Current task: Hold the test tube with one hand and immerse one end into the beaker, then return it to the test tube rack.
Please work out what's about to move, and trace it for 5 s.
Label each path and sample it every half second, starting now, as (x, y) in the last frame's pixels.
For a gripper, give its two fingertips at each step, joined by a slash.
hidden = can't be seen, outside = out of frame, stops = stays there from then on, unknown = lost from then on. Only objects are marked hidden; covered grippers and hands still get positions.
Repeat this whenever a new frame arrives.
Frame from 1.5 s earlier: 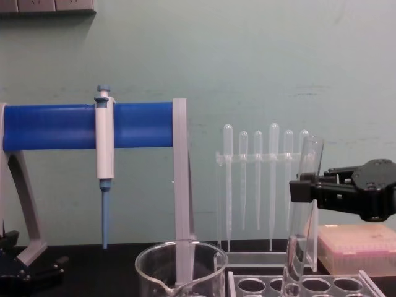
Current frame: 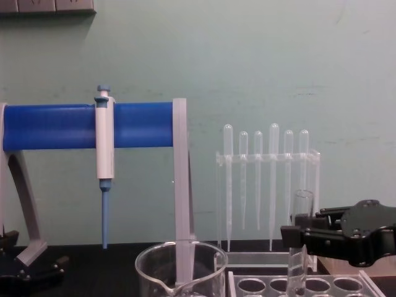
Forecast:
glass test tube: (298, 270) (298, 274) (298, 278) stops
robot's right gripper: (288, 237)/(295, 226) (281, 243)/(300, 217) (300, 132)/(331, 122) (360, 154)/outside (372, 192)/outside (370, 200)/outside stops

